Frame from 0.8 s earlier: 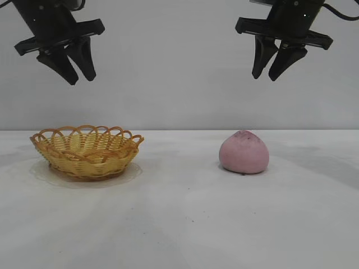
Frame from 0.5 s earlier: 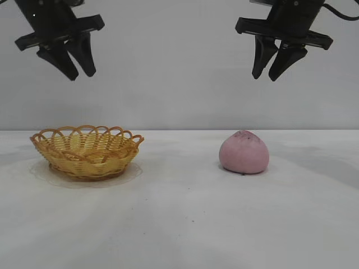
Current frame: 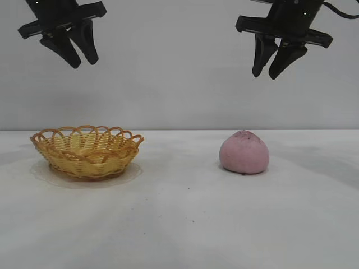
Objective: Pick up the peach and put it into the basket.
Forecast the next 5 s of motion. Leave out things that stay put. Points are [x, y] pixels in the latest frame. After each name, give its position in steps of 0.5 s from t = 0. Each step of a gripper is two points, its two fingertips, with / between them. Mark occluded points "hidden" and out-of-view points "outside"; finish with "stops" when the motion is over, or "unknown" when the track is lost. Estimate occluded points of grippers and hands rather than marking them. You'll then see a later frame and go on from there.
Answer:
yellow wicker basket: [87, 152] [87, 149] [93, 148] [113, 147] [128, 149] [128, 155] stops
left gripper: [76, 67]/[94, 63] [56, 108]/[73, 107] [52, 132]/[65, 132] [69, 128]/[75, 126] [67, 133]/[75, 128] [57, 131]/[78, 119] outside outside outside outside outside
right gripper: [255, 76]/[273, 78] [257, 80]/[275, 82] [259, 82]/[276, 84] [259, 82]/[276, 84] [258, 83]/[276, 85] [257, 84]/[275, 87] [257, 85]/[275, 87] [254, 84]/[271, 87] [241, 83]/[258, 87] [234, 87]/[251, 91] [235, 94]/[253, 98]

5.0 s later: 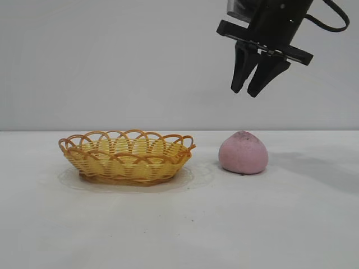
pink peach: [244, 153] [242, 154] [236, 150] [183, 93] [139, 145] [138, 147] stops
right gripper: [235, 92]/[252, 96] [239, 118]/[254, 119] [238, 137]/[252, 135] [182, 77]/[196, 72] [141, 133]/[154, 129] [148, 99]/[174, 105] [237, 107]/[270, 112] outside outside outside outside

